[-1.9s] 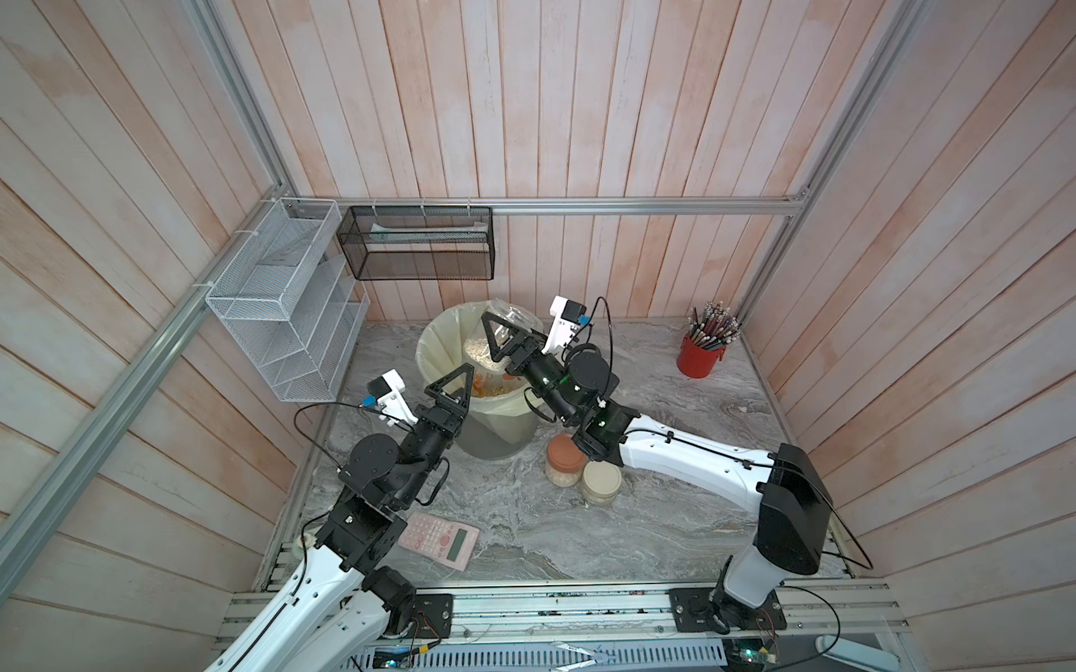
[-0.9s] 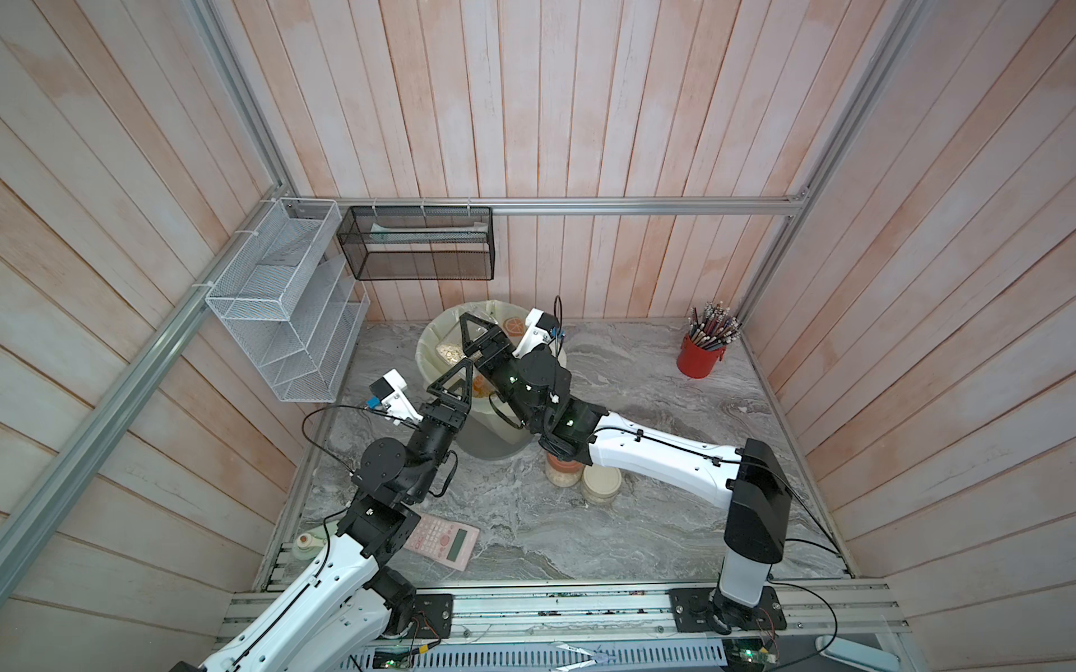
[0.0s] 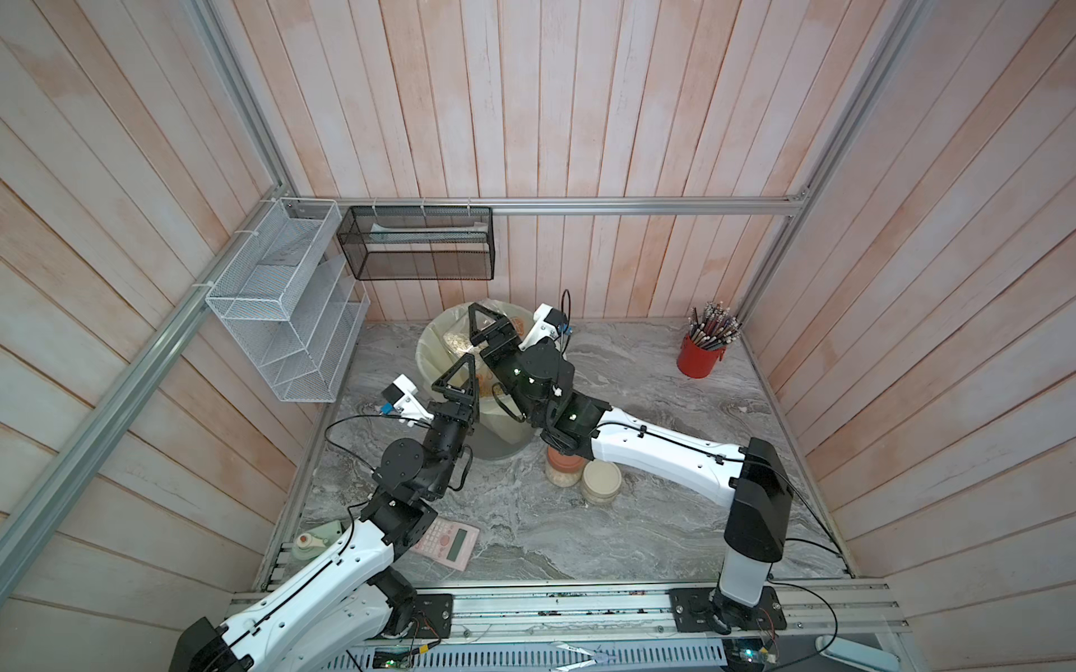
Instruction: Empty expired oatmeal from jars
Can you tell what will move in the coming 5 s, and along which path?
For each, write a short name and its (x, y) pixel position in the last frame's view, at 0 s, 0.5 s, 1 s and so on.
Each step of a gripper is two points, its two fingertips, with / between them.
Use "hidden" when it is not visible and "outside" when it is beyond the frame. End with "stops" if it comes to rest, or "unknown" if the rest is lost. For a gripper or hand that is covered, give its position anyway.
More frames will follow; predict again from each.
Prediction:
left gripper: (469, 353)/(472, 360) (469, 346)/(472, 353) (465, 342)/(468, 349) (461, 333)/(465, 340) (461, 330)/(464, 336) (461, 328)/(464, 336) (461, 326)/(464, 335) (465, 327)/(467, 336) (466, 323)/(467, 332) stops
right gripper: (472, 304)/(477, 324) (472, 302)/(477, 323) (470, 302)/(476, 323) (465, 305)/(472, 324) (463, 306)/(469, 324) (462, 304)/(469, 324) (464, 304)/(471, 323) (468, 306)/(475, 324) (471, 304)/(477, 323) (474, 308)/(480, 325) (497, 307)/(503, 321)

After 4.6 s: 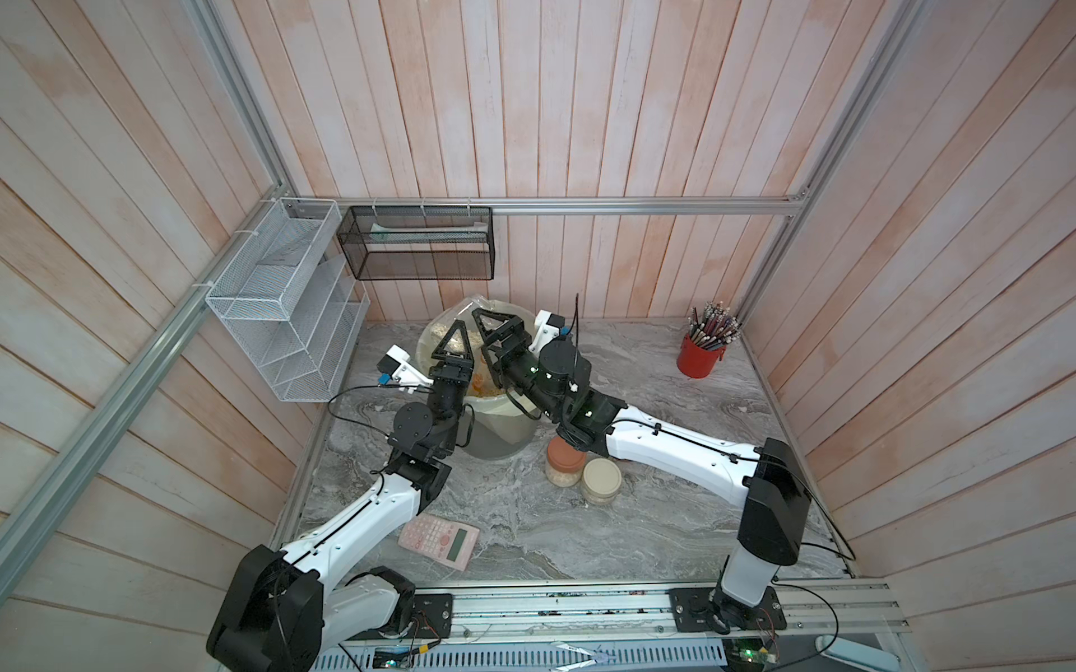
clear lidless oatmeal jar: (466, 331) (461, 333) (456, 334) (452, 335) (448, 336) (446, 336) (450, 335) (454, 335) (465, 336) (485, 340) (484, 346)
left gripper: (461, 319)/(462, 328) (459, 320)/(461, 328) (457, 321)/(461, 329) (458, 321)/(461, 331) (460, 322)/(462, 333) (461, 323)/(463, 334) (466, 323)/(466, 334) (471, 323)/(471, 335) (479, 323)/(479, 336) (504, 323)/(503, 337) (504, 330)/(503, 346)
right gripper: (474, 309)/(481, 326) (500, 307)/(506, 320) (526, 304)/(531, 314) (555, 305)/(559, 314) (584, 305)/(587, 314) (609, 308)/(610, 317) (618, 320)/(620, 328) (623, 330)/(625, 338) (613, 332)/(615, 340) (602, 333)/(604, 341) (595, 336)/(596, 344)

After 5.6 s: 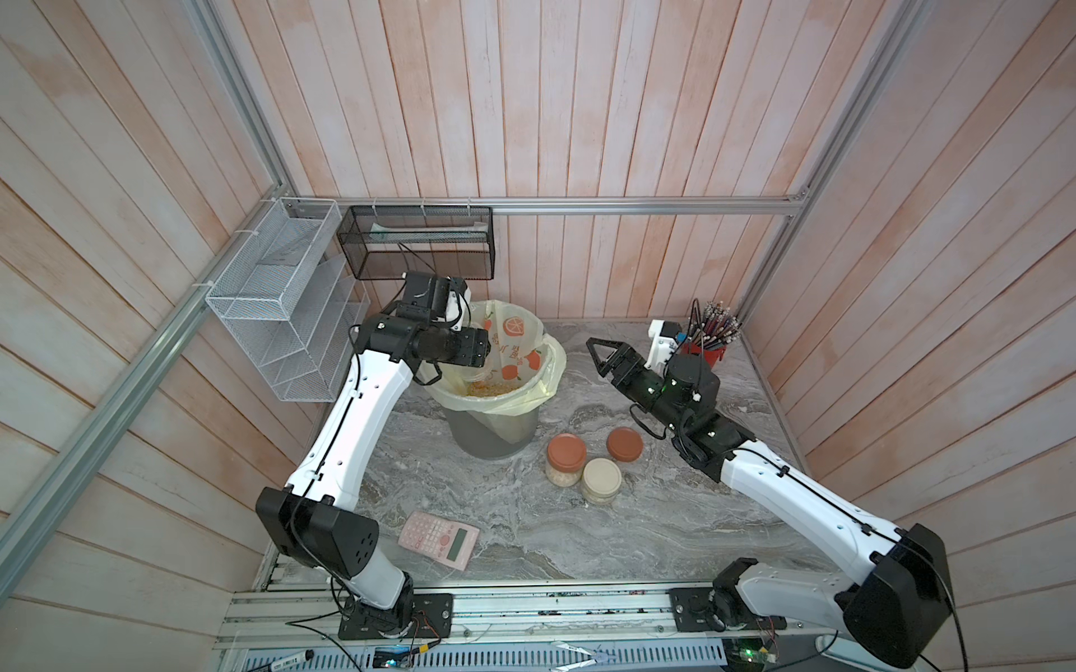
clear lidless oatmeal jar: (469, 351) (474, 356) (477, 359) (475, 362) (472, 354) (478, 332) (486, 332) (501, 333) (514, 338) (529, 355) (538, 365)
left gripper: (488, 338)/(488, 353) (492, 342)/(491, 357) (494, 346)/(492, 361) (493, 350)/(490, 365) (489, 341)/(487, 356) (495, 314)/(492, 328) (492, 315)/(488, 327) (492, 317)/(490, 329) (509, 325)/(506, 337) (526, 343)/(522, 354) (535, 354)/(531, 365)
right gripper: (588, 339)/(590, 348) (585, 340)/(587, 349) (582, 341)/(584, 349) (579, 341)/(582, 349) (578, 341)/(580, 349) (574, 338)/(574, 346) (551, 342)/(551, 350) (539, 344)/(541, 353) (539, 341)/(538, 363) stops

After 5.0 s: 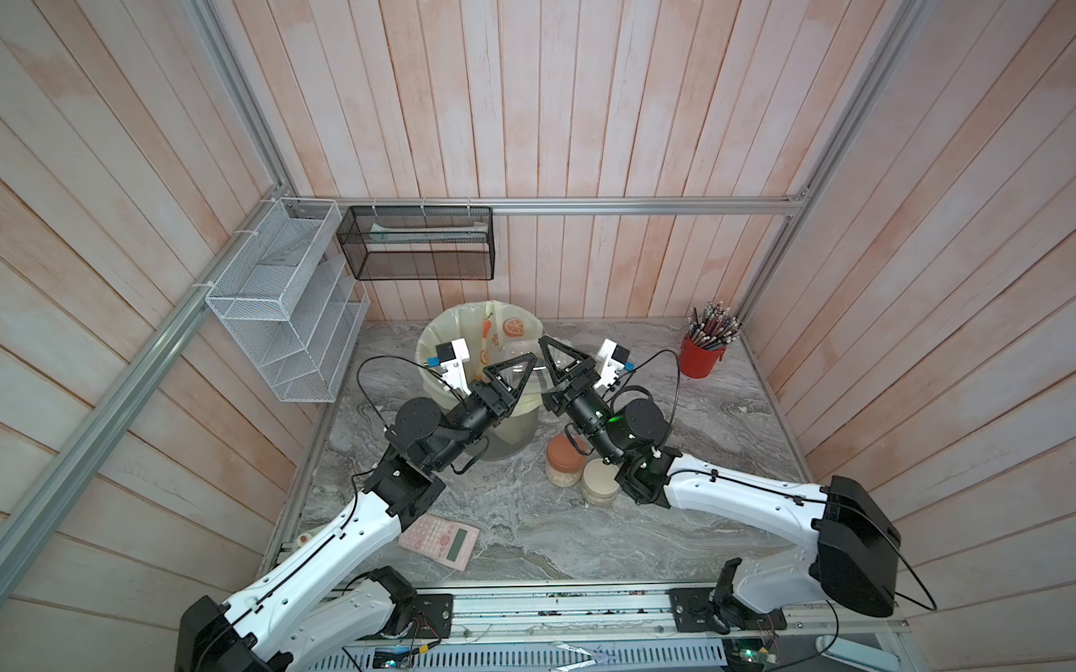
clear lidless oatmeal jar: (538, 365) (538, 365) (540, 375) (565, 394) (598, 411) (625, 429) (643, 436) (635, 428) hidden hidden hidden
left gripper: (535, 354)/(531, 365) (536, 354)/(533, 365) (536, 365)/(533, 375) (538, 373)/(536, 384) (538, 392)/(536, 401) (540, 412)/(536, 420) (536, 429)/(533, 438) (535, 441)/(535, 449) stops
right gripper: (541, 338)/(541, 366) (543, 338)/(545, 365) (543, 348)/(548, 371) (571, 364)/(575, 388) (603, 382)/(607, 408) (628, 398)/(630, 425) (639, 407)/(638, 434) (623, 405)/(620, 434) (613, 388)/(612, 414) (608, 381)/(607, 407) (603, 377)/(603, 402)

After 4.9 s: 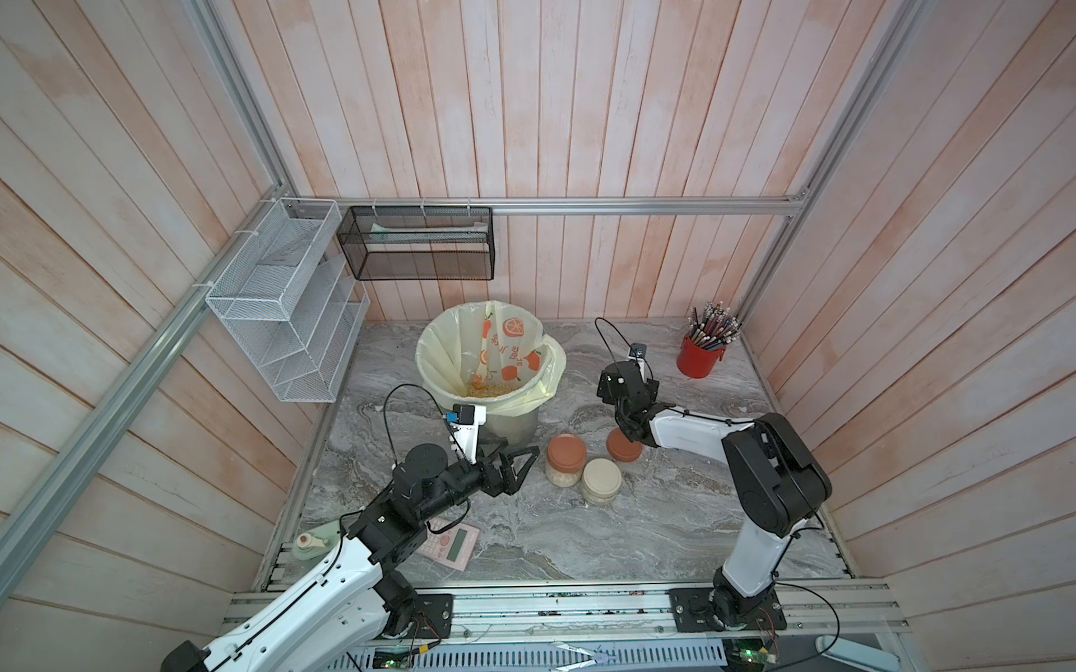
left gripper: (536, 447)/(538, 452) (536, 450)/(538, 455) (536, 454)/(538, 459) (536, 457)/(538, 462) (536, 457)/(538, 462) (536, 460)/(539, 465) (525, 466)/(534, 471) (514, 473)/(528, 477) (504, 479)/(522, 482) (494, 477)/(518, 482) (493, 477)/(518, 482)
right gripper: (604, 376)/(604, 402) (600, 380)/(600, 406) (595, 385)/(596, 411) (591, 388)/(593, 415) (590, 390)/(592, 416) (590, 394)/(590, 418) (594, 399)/(593, 426) (581, 425)/(583, 453) (564, 453)/(571, 483) (548, 464)/(561, 495) (542, 469)/(556, 498)

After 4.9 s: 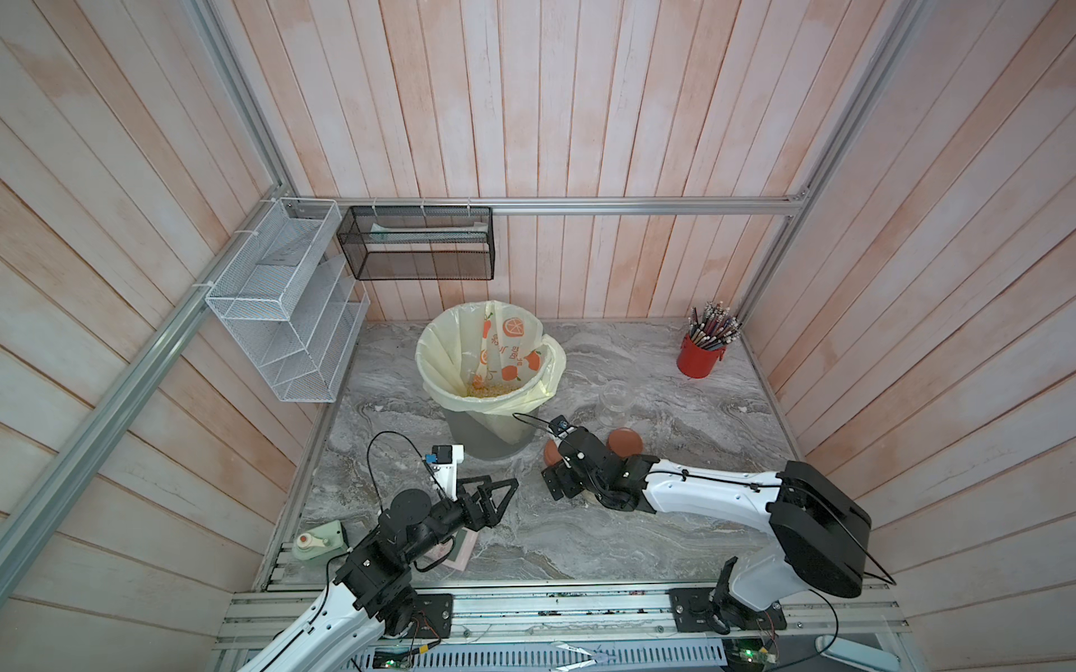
oatmeal jar with terracotta lid: (563, 462) (562, 460) (562, 459) (566, 452) (573, 443) (579, 434) (587, 431) (598, 434) stops
left gripper: (493, 477)/(518, 482) (493, 477)/(518, 482) (491, 476)/(518, 482) (488, 471)/(518, 480) (487, 464)/(519, 477) (492, 459)/(524, 477) (513, 458)/(543, 484) (544, 450)/(574, 487) (571, 436)/(598, 475) (589, 425)/(612, 468) (596, 422)/(616, 468)
right gripper: (543, 470)/(557, 499) (540, 465)/(553, 494) (538, 463)/(552, 491) (543, 455)/(557, 483) (551, 444)/(564, 472) (557, 433)/(572, 462) (568, 428)/(584, 456) (580, 429)/(598, 454) (585, 430)/(603, 454) stops

